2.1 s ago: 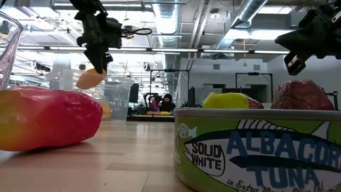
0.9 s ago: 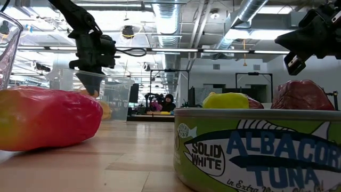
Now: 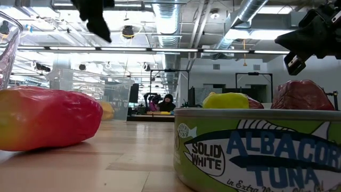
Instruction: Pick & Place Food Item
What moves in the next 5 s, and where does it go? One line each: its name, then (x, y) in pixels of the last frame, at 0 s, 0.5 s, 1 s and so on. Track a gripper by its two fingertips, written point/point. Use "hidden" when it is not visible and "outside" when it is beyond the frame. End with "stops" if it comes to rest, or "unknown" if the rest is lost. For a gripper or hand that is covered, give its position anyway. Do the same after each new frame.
red and yellow mango: (45, 118) (45, 118) (45, 118) (45, 118) (45, 118) (45, 118) (47, 113) (61, 111) (80, 113) (88, 114) (88, 114)
robot's left gripper: (111, 42)/(110, 34) (112, 31)/(111, 9) (101, 57)/(115, 41) (83, 71)/(110, 57) (80, 81)/(112, 69) (75, 81)/(109, 68) (74, 91)/(103, 80) (119, 97)/(135, 93) (125, 49)/(132, 38) (117, 44)/(99, 16) (108, 93)/(67, 76)

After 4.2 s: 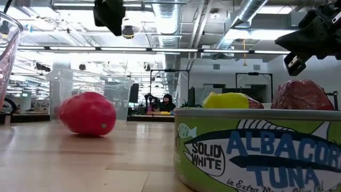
red and yellow mango: (87, 114) (88, 114) (88, 114) (92, 115) (99, 115) (129, 51) hidden (116, 13) (108, 54) (102, 74) (103, 86)
robot's left gripper: (119, 35)/(120, 16) (113, 63)/(81, 35) (103, 103)/(55, 84) (112, 123)/(75, 111) (100, 129)/(76, 123) (136, 67)/(123, 56) outside outside (106, 61)/(115, 61) (100, 81)/(108, 81) (102, 89)/(109, 87)

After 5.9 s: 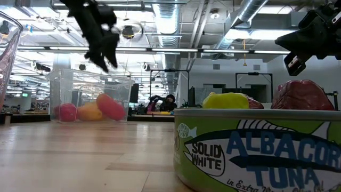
yellow pear: (215, 108) (215, 108) (215, 108) (215, 108) (215, 108) hidden hidden hidden hidden hidden (100, 60)
robot's left gripper: (109, 72)/(117, 68) (149, 12)/outside (199, 36)/(205, 21) (215, 76)/(224, 65) (214, 98)/(226, 91) (212, 104)/(219, 100) (214, 89)/(218, 87) outside outside outside (103, 30)/(108, 29)

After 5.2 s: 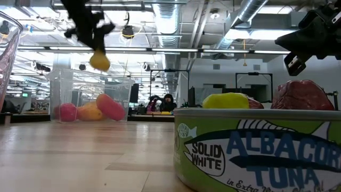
yellow pear: (100, 60) (83, 87) (77, 95) stops
robot's left gripper: (99, 53)/(104, 53) (85, 80)/(90, 81) (81, 87)/(86, 87) (79, 85)/(90, 87) (96, 50)/(108, 45) outside outside outside outside outside outside
robot's right gripper: (277, 42)/(276, 42) (277, 42)/(276, 42) (277, 42)/(276, 42) (277, 42)/(276, 42) (277, 42)/(276, 42) (277, 26)/(276, 27) outside (271, 26)/(271, 26) outside/(338, 70) outside outside

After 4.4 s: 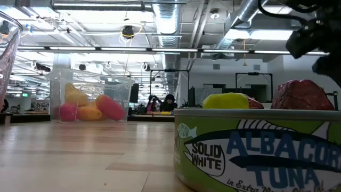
round red fruit: hidden hidden hidden (324, 59) hidden (205, 0) hidden hidden hidden hidden hidden
robot's right gripper: outside outside outside (340, 72)/(333, 88) outside outside outside outside outside outside outside

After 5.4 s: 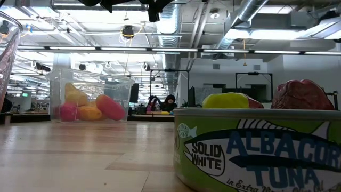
round red fruit: hidden hidden hidden hidden (108, 64) (111, 86) (112, 99) stops
dark red meat piece: (247, 108) (247, 108) (247, 108) (247, 108) (247, 108) (247, 108) (248, 108) (249, 108) (251, 107) (245, 89) (227, 43)
robot's left gripper: outside outside outside (152, 33)/(155, 15) (105, 68)/(116, 65) (104, 85)/(116, 85) (104, 76)/(119, 73) (103, 32)/(115, 19) (106, 31)/(117, 17) stops
robot's right gripper: outside outside outside outside outside outside outside (219, 43)/(218, 58) (230, 107)/(231, 111) (234, 113)/(235, 115) (217, 52)/(220, 64)

